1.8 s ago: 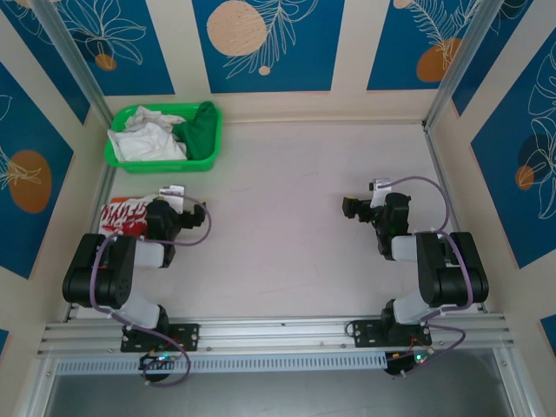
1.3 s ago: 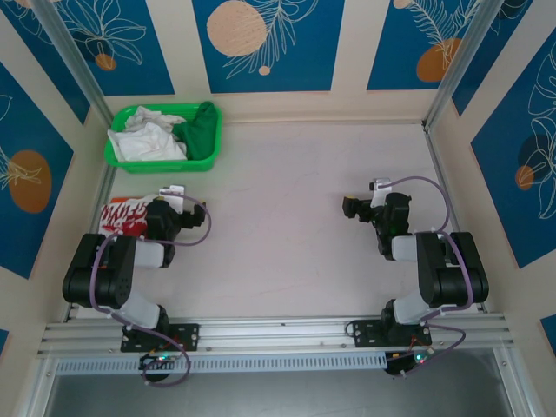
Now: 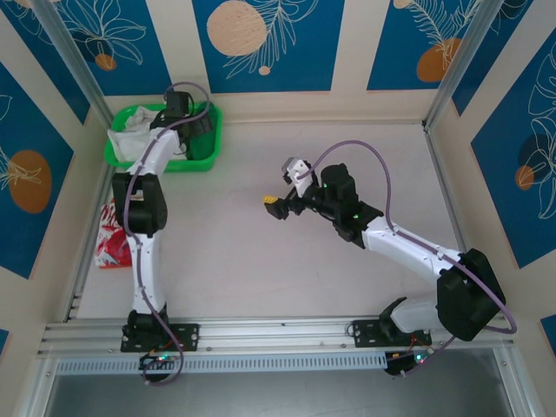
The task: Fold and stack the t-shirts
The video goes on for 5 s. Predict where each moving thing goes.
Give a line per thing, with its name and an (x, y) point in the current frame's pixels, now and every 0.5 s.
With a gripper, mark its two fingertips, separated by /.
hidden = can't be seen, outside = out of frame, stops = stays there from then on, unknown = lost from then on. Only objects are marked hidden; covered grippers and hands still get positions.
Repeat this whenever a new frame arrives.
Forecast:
green t-shirt: (197, 131) (197, 131) (194, 124) (214, 110) (249, 119) (267, 165) (265, 191) (265, 191) (270, 191) (286, 189) (299, 186)
robot's left gripper: (179, 133)/(205, 124) (198, 136)/(198, 136) (197, 120)/(197, 120) (200, 56)/(200, 56) (250, 59)/(250, 59) (231, 117)/(258, 113) (197, 167)/(226, 160) (159, 216)/(190, 204) (163, 228)/(193, 217) (202, 220)/(231, 218) (257, 211)/(283, 215)
robot's right gripper: (265, 197)/(285, 171) (266, 199)/(286, 173) (265, 199)/(285, 174) (265, 199)/(286, 175) (271, 204)/(292, 180) (286, 200)/(309, 180) (276, 196)/(300, 181) (227, 199)/(243, 182) (234, 188)/(235, 188) (291, 133)/(292, 132) (316, 141)/(317, 141)

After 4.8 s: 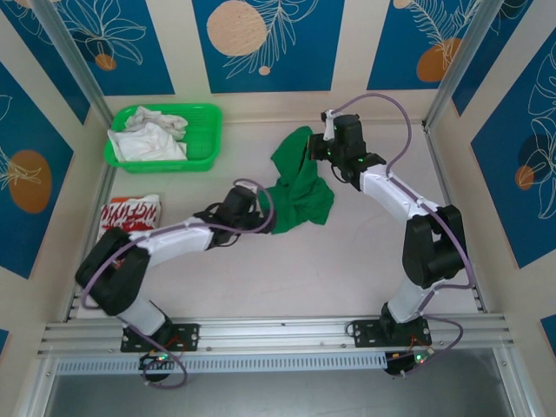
green t-shirt: (298, 187) (300, 186) (302, 186) (310, 198) (305, 179) (299, 180) (293, 189) (288, 195) stops
robot's left gripper: (243, 212)/(271, 216) (273, 210)/(292, 215) (282, 219)/(290, 221) (267, 217)/(267, 217) (231, 166)/(231, 166) (206, 143)/(206, 143) (216, 130)/(217, 131) (243, 132)/(264, 139) (214, 162)/(245, 161) (224, 205)/(250, 195) (241, 194)/(260, 185)
robot's right gripper: (312, 139)/(312, 139) (321, 144)/(321, 144) (325, 148)/(326, 148) (338, 147)/(339, 147) (350, 143)/(351, 143) (350, 161)/(351, 161) (349, 171)/(351, 170) (354, 172)/(377, 177) (287, 222)/(305, 213) (285, 242)/(285, 242) (292, 248)/(293, 248)

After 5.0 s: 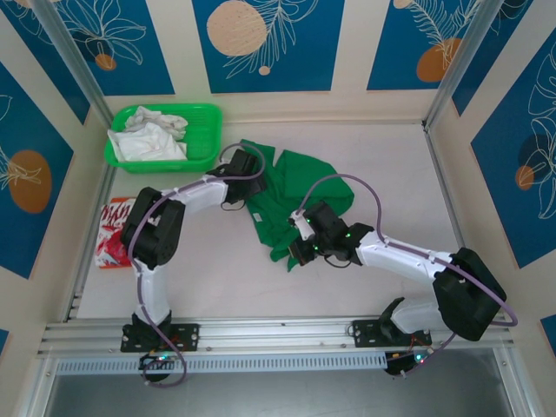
green t-shirt: (288, 196) (285, 198) (275, 198) (267, 199) (267, 199) (267, 199) (268, 199) (268, 199) (268, 199) (270, 199) (283, 200)
robot's left gripper: (241, 193)/(260, 185) (245, 191)/(245, 191) (231, 158)/(236, 156) (210, 174)/(237, 164) (200, 210)/(229, 200) (197, 225)/(224, 213) stops
robot's right gripper: (292, 249)/(293, 249) (291, 249)/(292, 249) (273, 274)/(277, 269) (279, 239)/(298, 228) (277, 198)/(295, 192) (279, 190)/(284, 188) (287, 180)/(288, 180) (279, 188)/(293, 178) (281, 193)/(282, 192) (317, 172)/(318, 172) (378, 204)/(387, 210)

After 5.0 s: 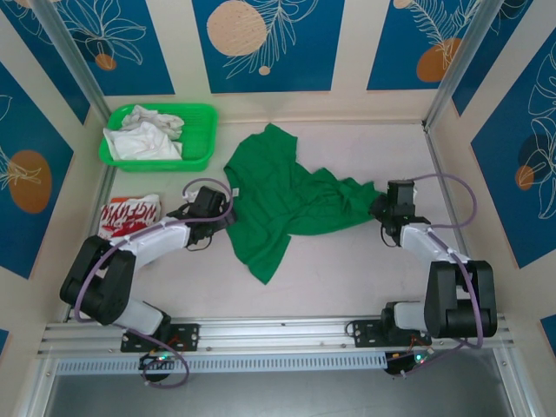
green t-shirt: (282, 200) (285, 200) (285, 200) (285, 200) (285, 200) (288, 200) (287, 200) (287, 201) (292, 205) stops
robot's left gripper: (200, 225)/(227, 213) (221, 230)/(239, 221) (231, 243)/(248, 235) (234, 247)/(248, 240) (239, 243)/(239, 243) (240, 240)/(240, 240) (237, 240)/(237, 240) (231, 235)/(231, 235) (223, 230)/(223, 230) (210, 226)/(231, 214) (228, 249)/(241, 243)
robot's right gripper: (378, 204)/(383, 207) (373, 201)/(391, 216) (366, 203)/(386, 217) (363, 205)/(382, 219) (364, 205)/(384, 219) (374, 211)/(389, 224) (357, 189)/(366, 195) (383, 207)/(383, 207) (397, 245)/(398, 247) (383, 236)/(399, 254) (373, 228)/(391, 244)

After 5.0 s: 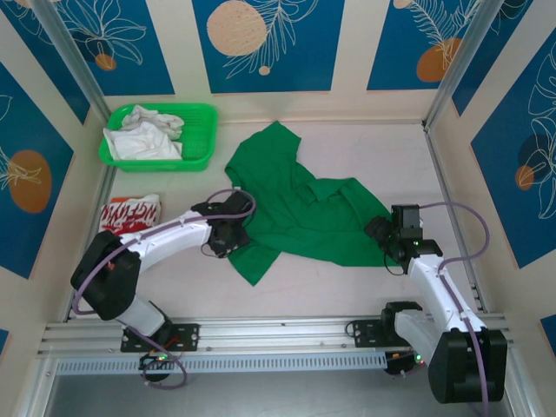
green t-shirt: (293, 209) (292, 210) (291, 210) (288, 211) (283, 212) (281, 213) (282, 205) (285, 185) (293, 199) (296, 188) (293, 124)
robot's left gripper: (228, 249)/(241, 242) (234, 260)/(243, 255) (238, 257)/(238, 257) (218, 251)/(218, 251) (207, 248)/(207, 248) (203, 248)/(203, 248) (203, 246)/(203, 246) (194, 205)/(194, 205) (173, 174)/(173, 174) (196, 155)/(196, 155) (191, 61)/(191, 61)
robot's right gripper: (373, 228)/(391, 244) (373, 227)/(391, 243) (373, 228)/(391, 243) (382, 233)/(398, 250) (378, 253)/(390, 268) (367, 267)/(376, 279) (371, 268)/(371, 269) (393, 217)/(393, 218) (414, 191)/(415, 191) (396, 167)/(397, 167) (390, 88)/(391, 88)

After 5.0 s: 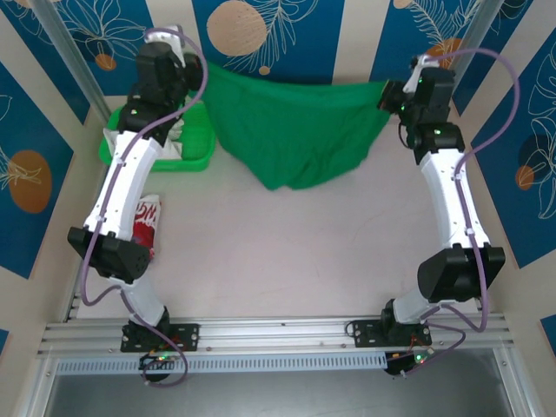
green t-shirt: (293, 124) (285, 145) (293, 181) (294, 197) (295, 205) (295, 208) (296, 210) (296, 203) stops
robot's left gripper: (191, 59)/(191, 59) (176, 74)/(176, 74) (202, 213)/(202, 213) (204, 241)/(204, 241) (186, 246)/(212, 234) (219, 200)/(243, 190) (225, 195)/(249, 185) (229, 182)/(253, 173) (226, 184)/(251, 175) (201, 258)/(219, 243) (207, 281)/(214, 272)
robot's right gripper: (391, 86)/(391, 86) (413, 107)/(414, 107) (391, 225)/(392, 226) (391, 252)/(392, 253) (387, 233)/(402, 253) (353, 187)/(372, 199) (354, 183)/(370, 196) (356, 169)/(370, 183) (362, 166)/(379, 180) (371, 205)/(389, 219) (364, 211)/(383, 225)

